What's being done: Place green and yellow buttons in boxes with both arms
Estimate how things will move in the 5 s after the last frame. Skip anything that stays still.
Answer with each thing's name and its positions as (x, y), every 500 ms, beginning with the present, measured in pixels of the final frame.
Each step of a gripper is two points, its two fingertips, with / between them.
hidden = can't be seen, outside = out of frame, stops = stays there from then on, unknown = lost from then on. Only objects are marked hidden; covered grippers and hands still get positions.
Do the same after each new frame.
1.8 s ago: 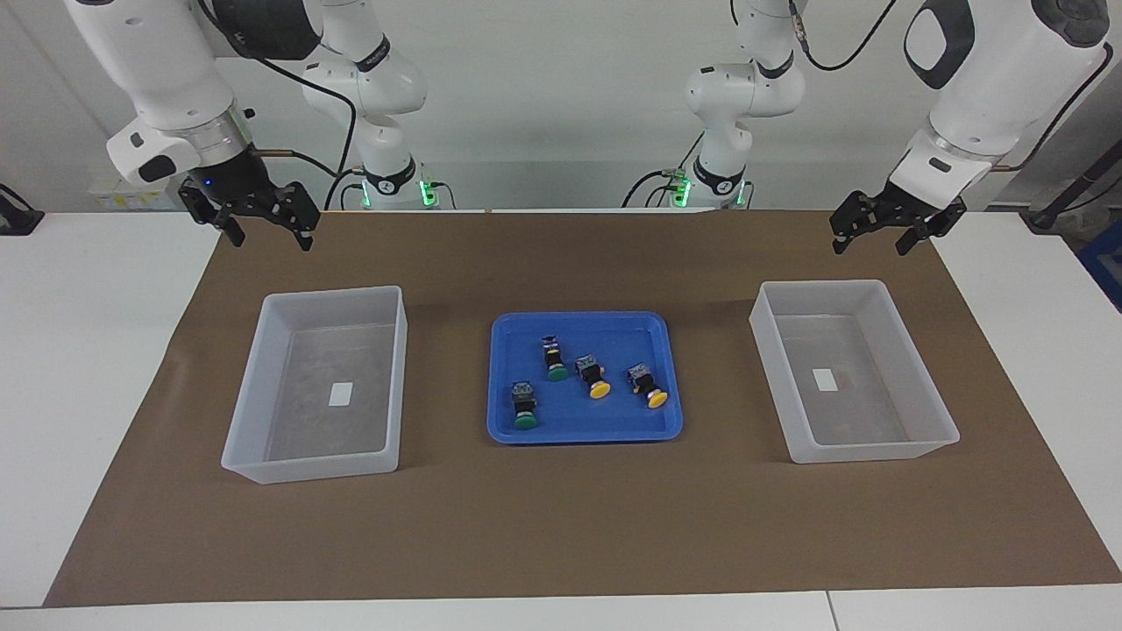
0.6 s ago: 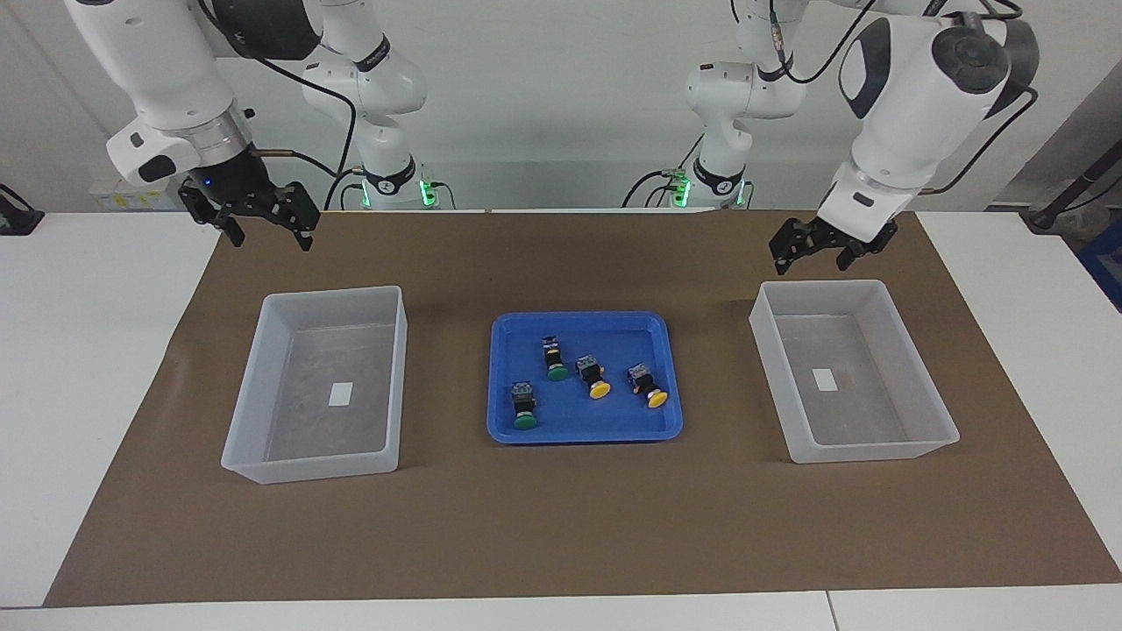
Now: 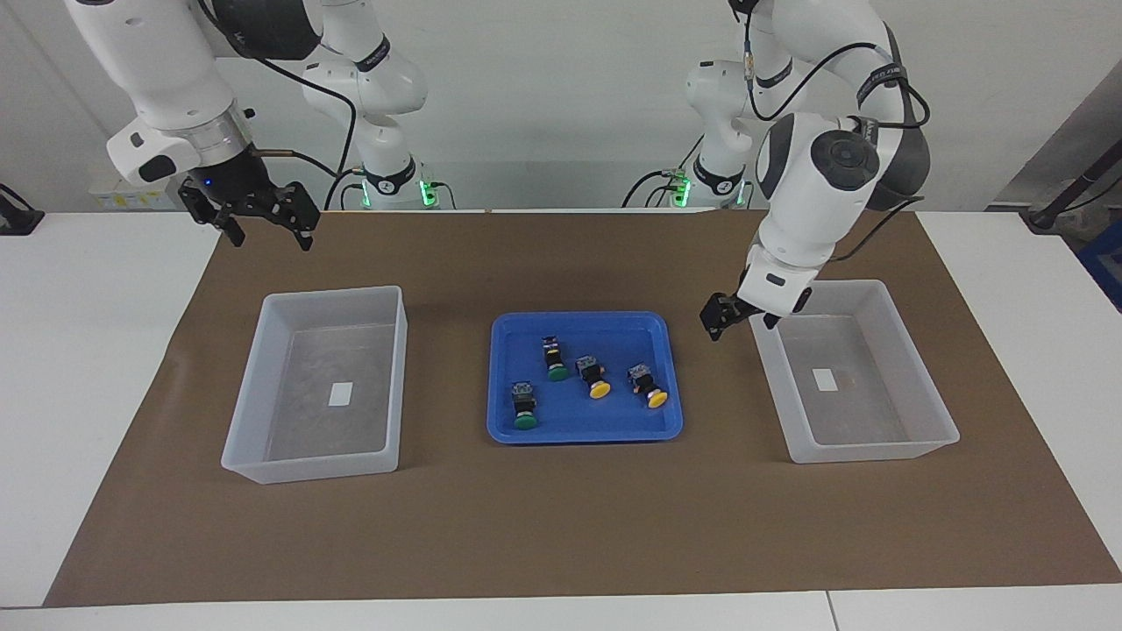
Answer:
yellow push button: (647, 386) (647, 386) (647, 386) (647, 386) (647, 386) (647, 386) (648, 387) (650, 386) (717, 394) (792, 402) (831, 401)
robot's left gripper: (687, 350)/(735, 336) (637, 382)/(681, 365) (628, 388)/(669, 371) (617, 388)/(656, 368) (621, 389)/(652, 373) (630, 387)/(647, 379) (631, 388)/(647, 379) (631, 387)/(649, 378) (677, 397)/(694, 387) (777, 397)/(797, 389) (833, 388)/(854, 384)
robot's right gripper: (241, 241)/(305, 246) (241, 241)/(305, 246) (242, 241)/(305, 246) (242, 241)/(305, 246) (242, 242)/(306, 246) (284, 271)/(348, 271) (359, 321)/(420, 316) (439, 369)/(495, 363) (483, 400)/(534, 391) (508, 413)/(543, 407) (508, 414)/(529, 411)

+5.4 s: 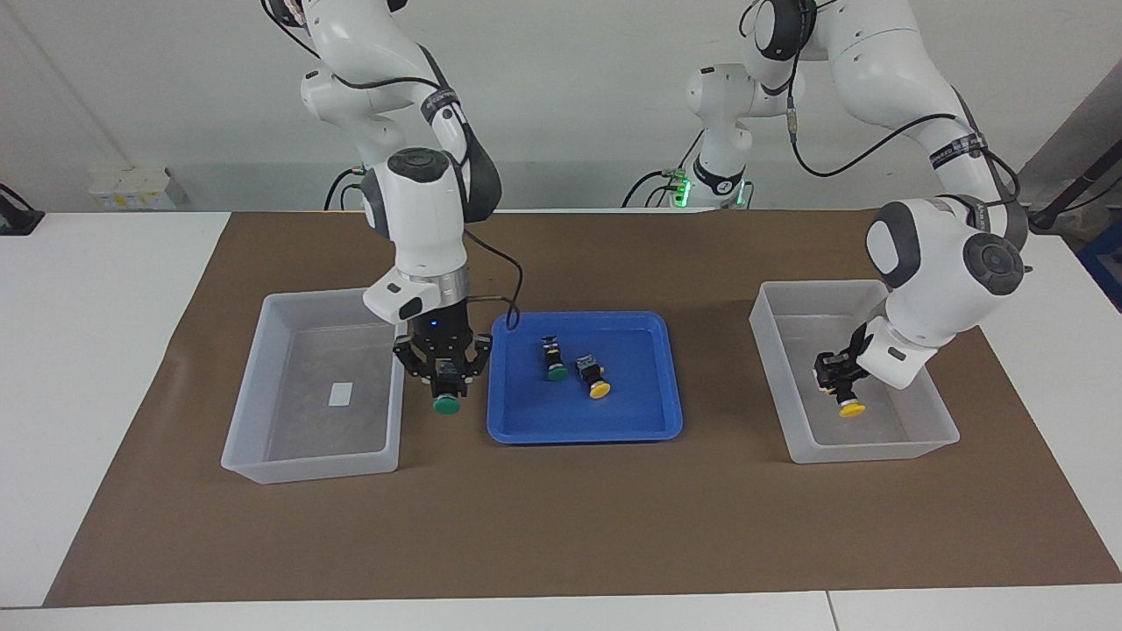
green push button: (447, 387) (357, 387) (296, 386) (304, 409) (312, 429) stops
robot's left gripper: (823, 383)/(844, 380) (808, 384)/(828, 382) (812, 387)/(831, 385) (812, 386)/(839, 383) (826, 372)/(855, 369) (763, 365)/(796, 363) (663, 376)/(714, 371) (607, 391)/(654, 383) (585, 401)/(629, 392) (580, 400)/(623, 389) (578, 400)/(613, 390)
robot's right gripper: (436, 394)/(460, 394) (345, 394)/(370, 393) (286, 396)/(311, 393) (297, 427)/(320, 424) (288, 433)/(325, 429) (278, 410)/(323, 405) (333, 355)/(391, 344) (427, 355)/(481, 341) (485, 350)/(535, 332) (519, 358)/(565, 339) (525, 366)/(567, 348)

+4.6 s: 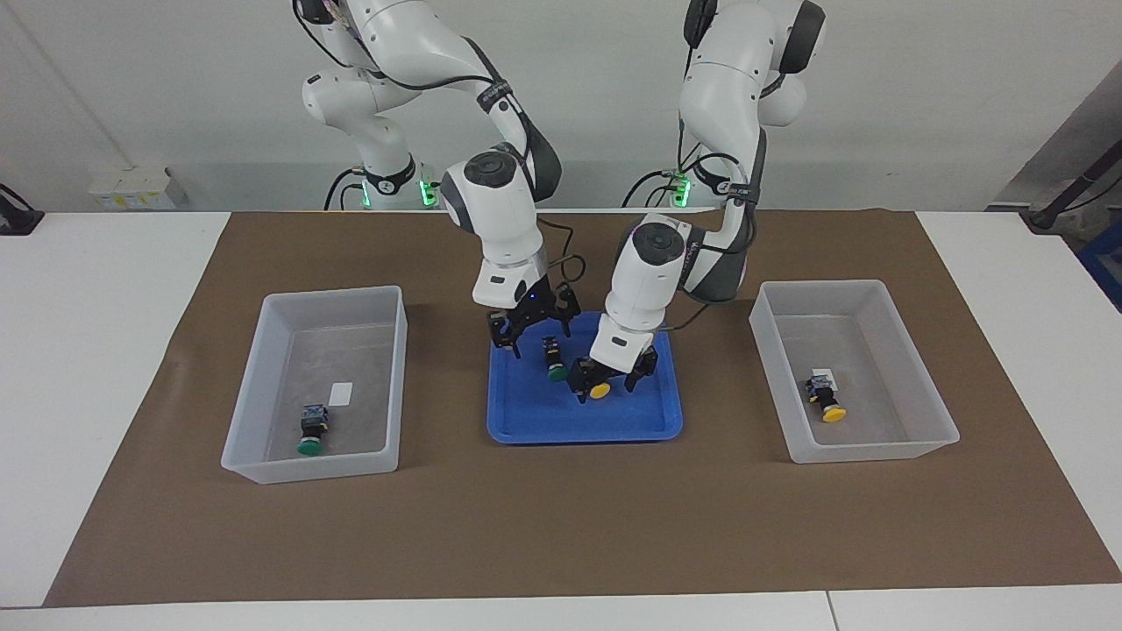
green push button: (554, 358) (554, 358) (537, 368) (471, 363) (353, 368) (344, 385) (345, 410) (356, 421) stops
yellow push button: (593, 377) (593, 377) (593, 380) (605, 386) (686, 391) (773, 380) (866, 368) (878, 382) (877, 385) (866, 394) (859, 400)
robot's left gripper: (576, 399)/(618, 388) (583, 401)/(611, 393) (589, 402)/(607, 397) (610, 410)/(629, 403) (681, 415)/(701, 407) (824, 396)/(844, 390) (898, 391)/(921, 387) (876, 405)/(897, 402) (862, 412)/(882, 409) (859, 412)/(890, 407) (876, 390)/(910, 386)
robot's right gripper: (520, 362)/(565, 344) (525, 367)/(566, 349) (530, 371)/(544, 365) (443, 363)/(461, 358) (351, 367)/(371, 364) (333, 395)/(352, 392) (345, 419)/(363, 417) (326, 421)/(371, 416) (289, 348)/(351, 344) (232, 278)/(296, 278) (231, 252)/(294, 253)

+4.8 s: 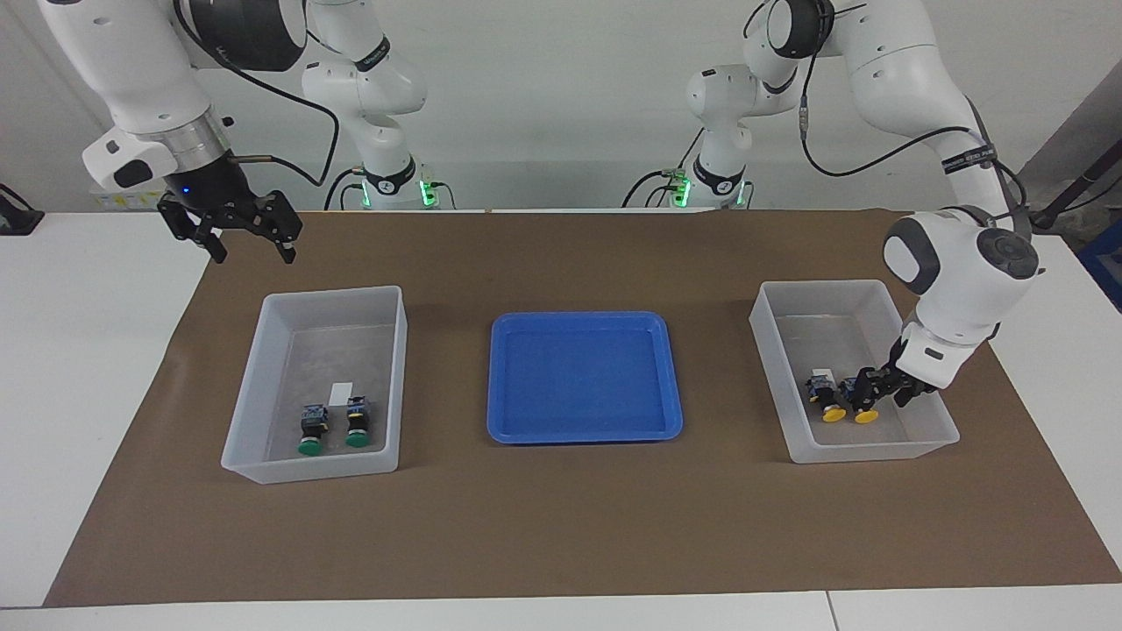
robot's left gripper: (870, 404)/(904, 400) (864, 349)/(902, 348) (842, 327)/(882, 327) (832, 314)/(873, 315) (830, 298)/(872, 300) (824, 273)/(867, 274) (822, 265)/(873, 267) (824, 267)/(885, 270) stops

